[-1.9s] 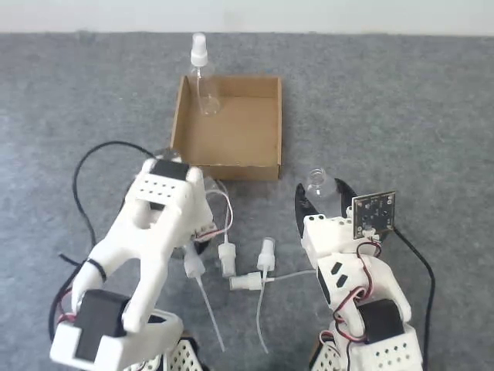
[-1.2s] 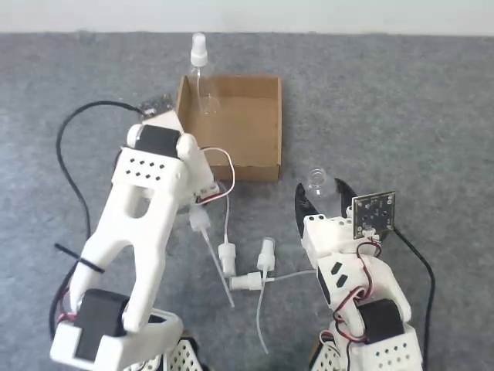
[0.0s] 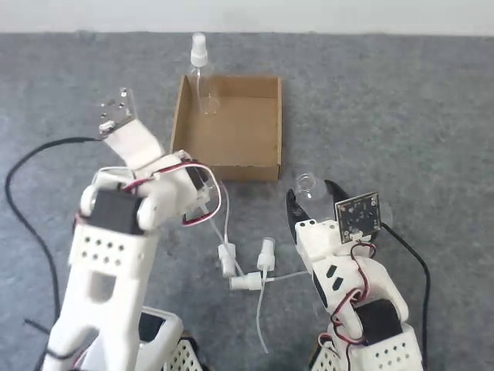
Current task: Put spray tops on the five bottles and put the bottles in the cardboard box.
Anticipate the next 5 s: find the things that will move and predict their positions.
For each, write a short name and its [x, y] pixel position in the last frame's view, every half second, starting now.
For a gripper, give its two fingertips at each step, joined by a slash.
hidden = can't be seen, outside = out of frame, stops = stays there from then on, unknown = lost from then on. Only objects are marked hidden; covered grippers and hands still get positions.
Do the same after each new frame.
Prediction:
white spray top with tube: [205, 210] [204, 207] [202, 201] [200, 194] [194, 177] [197, 165] [208, 162] [214, 160] [224, 166] [245, 180] [265, 199]
clear plastic bottle: [316, 202] [316, 202] [316, 202] [316, 202] [316, 202] [308, 208] [301, 213] [301, 213] [299, 215] [292, 220] [290, 222]
left gripper: [186, 192]/[200, 185] [183, 185]/[198, 178] [180, 178]/[194, 171] [178, 171]/[191, 164] [167, 158]/[182, 150] [164, 148]/[183, 142] [174, 144]/[194, 139] [181, 143]/[201, 137] [192, 147]/[211, 142] [217, 158]/[235, 155] [243, 179]/[260, 177]
right gripper: [290, 189]/[325, 180] [290, 189]/[325, 180] [290, 190]/[325, 180] [290, 191]/[324, 181] [289, 191]/[324, 181] [282, 197]/[316, 185] [274, 204]/[308, 190] [274, 205]/[308, 189] [271, 208]/[305, 191] [264, 215]/[298, 197] [263, 218]/[295, 198]

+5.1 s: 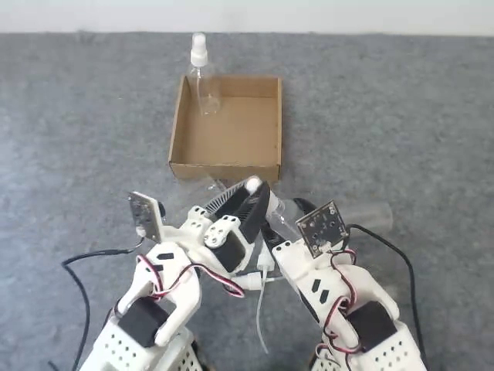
white spray top with tube: [269, 202] [278, 209] [278, 211] [275, 209] [274, 207] [276, 206] [279, 204] [279, 204] [282, 203] [286, 201] [287, 197]
clear plastic bottle: [290, 222] [292, 224] [291, 225] [291, 225] [292, 224] [292, 223] [293, 221] [293, 221] [296, 220] [299, 218] [300, 215]
left gripper: [248, 183]/[266, 182] [258, 191]/[277, 192] [258, 195]/[277, 197] [255, 198]/[280, 203] [252, 200]/[283, 208] [243, 197]/[275, 204] [229, 189]/[260, 195] [209, 182]/[241, 184] [193, 177]/[215, 177] [194, 176]/[200, 177] [197, 176]/[203, 177]
right gripper: [262, 219]/[294, 199] [265, 221]/[297, 201] [264, 223]/[295, 202] [264, 223]/[294, 201] [264, 222]/[295, 200] [266, 220]/[297, 199] [270, 216]/[301, 198] [270, 216]/[301, 198] [273, 215]/[304, 197] [276, 213]/[308, 196] [276, 207]/[308, 190]

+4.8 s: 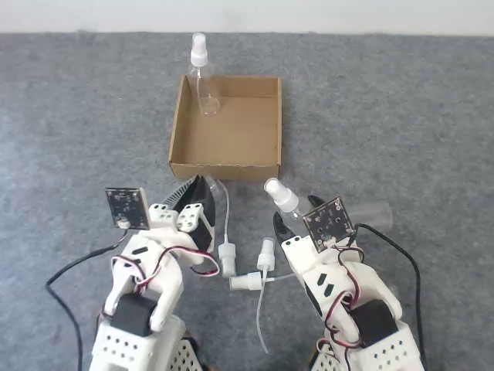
white spray top with tube: [286, 201] [287, 190] [289, 180] [289, 166] [287, 141] [284, 115] [273, 94] [262, 80] [254, 71] [247, 63] [245, 60]
clear plastic bottle: [299, 218] [301, 210] [303, 201] [303, 190] [300, 166] [297, 142] [282, 120] [270, 106] [262, 96] [255, 87] [252, 83]
right gripper: [276, 213]/[308, 196] [275, 200]/[308, 183] [274, 187]/[309, 170] [272, 172]/[308, 155] [267, 146]/[306, 128] [263, 120]/[304, 101] [251, 99]/[290, 85] [241, 86]/[278, 75] [234, 78]/[270, 68] [229, 69]/[264, 60] [228, 65]/[261, 56]

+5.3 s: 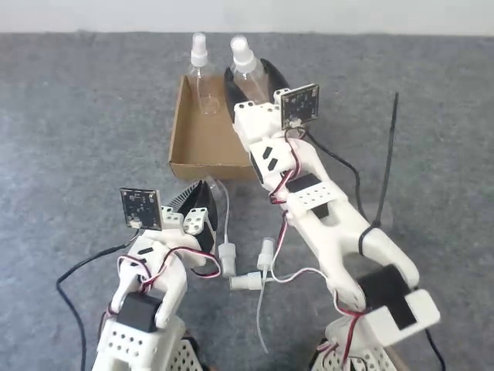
white spray top with tube: [245, 62] [241, 63] [239, 61] [236, 60] [235, 69] [236, 72] [239, 68] [242, 66] [242, 65] [244, 64] [247, 63]
clear plastic bottle: [252, 85] [248, 85] [245, 83] [243, 81] [242, 90] [242, 92] [243, 91] [244, 89] [245, 89] [246, 89] [249, 88]
left gripper: [200, 181]/[205, 182] [200, 181]/[205, 182] [195, 180]/[200, 180] [190, 179]/[195, 179] stops
right gripper: [228, 67]/[261, 59] [225, 69]/[256, 61] [223, 67]/[254, 60] [221, 66]/[251, 58] [220, 74]/[249, 69] [221, 77]/[248, 72] [223, 73]/[250, 70] [225, 70]/[252, 68] [227, 70]/[253, 67] [228, 70]/[257, 67] [231, 73]/[266, 69]

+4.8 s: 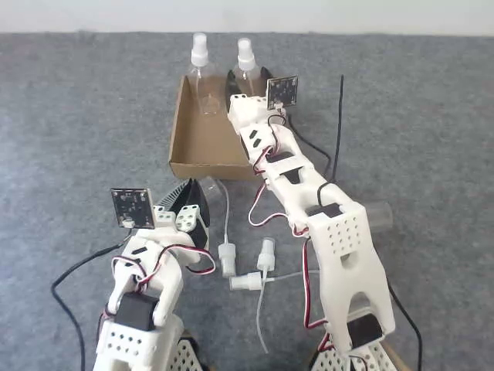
right gripper: [231, 70]/[263, 67] [232, 76]/[270, 73] [232, 81]/[274, 78] [236, 88]/[277, 84] [241, 94]/[282, 91] [249, 108]/[290, 106] [258, 126]/[294, 124] [272, 145]/[305, 142] [289, 175]/[321, 167] [304, 211]/[336, 196] [318, 238]/[343, 214]

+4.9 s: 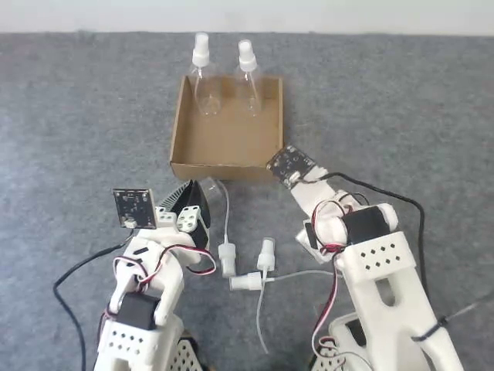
clear plastic bottle: hidden hidden hidden hidden hidden hidden hidden hidden [359, 219] [357, 212] [355, 206]
right gripper: [316, 237]/[342, 214] [322, 239]/[345, 212] [330, 246]/[343, 211] [333, 245]/[343, 207] [335, 240]/[345, 201] [334, 235]/[349, 199] [334, 233]/[348, 200] [330, 233]/[343, 204] [325, 232]/[338, 204] [322, 221]/[339, 196] [315, 212]/[338, 191]

